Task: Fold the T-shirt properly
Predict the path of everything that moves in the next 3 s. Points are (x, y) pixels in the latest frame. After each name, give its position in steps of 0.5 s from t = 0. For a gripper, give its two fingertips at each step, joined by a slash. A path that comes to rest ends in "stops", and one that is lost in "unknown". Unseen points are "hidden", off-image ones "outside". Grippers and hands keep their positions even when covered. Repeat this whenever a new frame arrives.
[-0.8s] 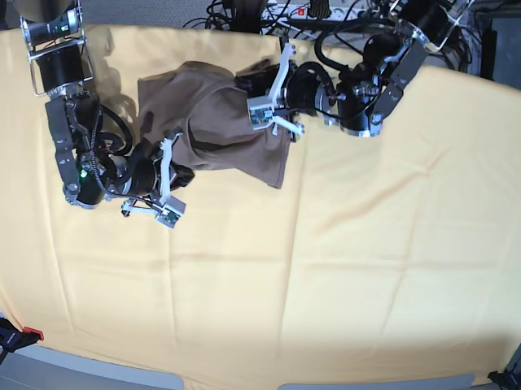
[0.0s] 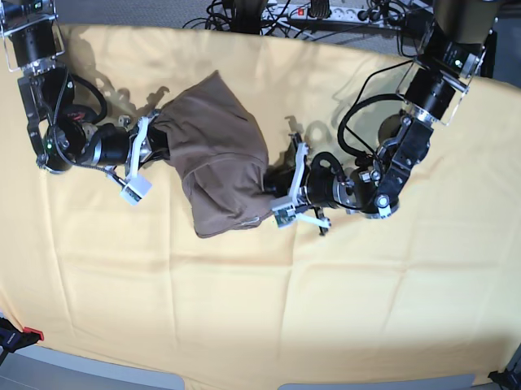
robot's left gripper: (270, 189)/(270, 188) (234, 201)/(234, 201) (261, 229)/(261, 229) (315, 146)/(315, 145) (372, 51)/(372, 50) outside outside
robot's right gripper: (184, 133)/(183, 134) (189, 119)/(189, 120) (125, 153)/(125, 154) (93, 111)/(92, 111) (88, 29)/(87, 30) outside outside

